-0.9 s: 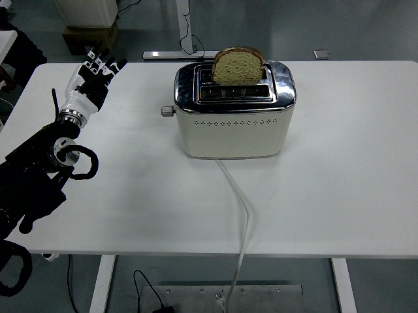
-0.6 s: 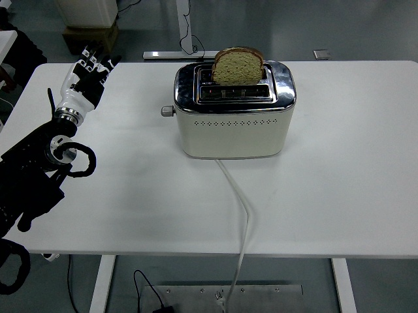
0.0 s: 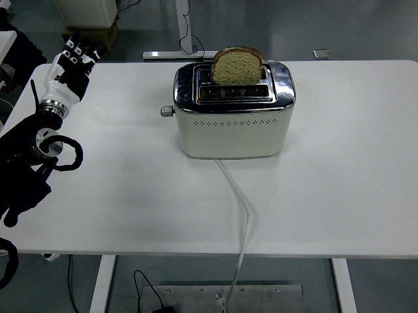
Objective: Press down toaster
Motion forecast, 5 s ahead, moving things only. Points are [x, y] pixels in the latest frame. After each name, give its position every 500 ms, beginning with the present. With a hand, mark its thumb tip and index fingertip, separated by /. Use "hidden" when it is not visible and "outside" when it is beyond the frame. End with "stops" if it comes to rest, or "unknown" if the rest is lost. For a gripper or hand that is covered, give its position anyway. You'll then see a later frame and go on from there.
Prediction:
left robot hand: [106, 48]/[78, 33] [119, 54]/[91, 31] [112, 62]/[87, 25] [99, 66]/[81, 20] [122, 111]/[118, 57] [128, 127]/[137, 67] [125, 147]/[140, 90] [131, 158]/[150, 103] [138, 157]/[161, 103] [141, 161]/[165, 108] [145, 164]/[169, 112]

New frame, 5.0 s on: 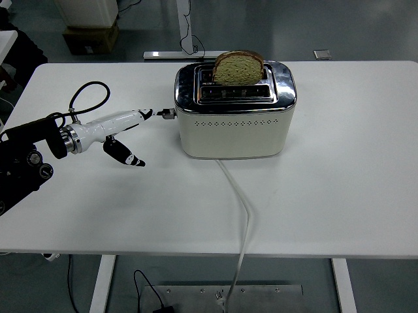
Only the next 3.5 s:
silver toaster lever: [168, 114] [170, 120] [172, 123] [168, 113] stops
slice of bread: [238, 70] [238, 76] [238, 80] [238, 68] stops
left robot hand: [145, 164]/[169, 112] [147, 170]/[170, 118] [142, 175]/[165, 122] [146, 176]/[168, 125] [144, 153]/[154, 100] [114, 100]/[100, 49] [103, 75]/[77, 47] [93, 63]/[68, 49]

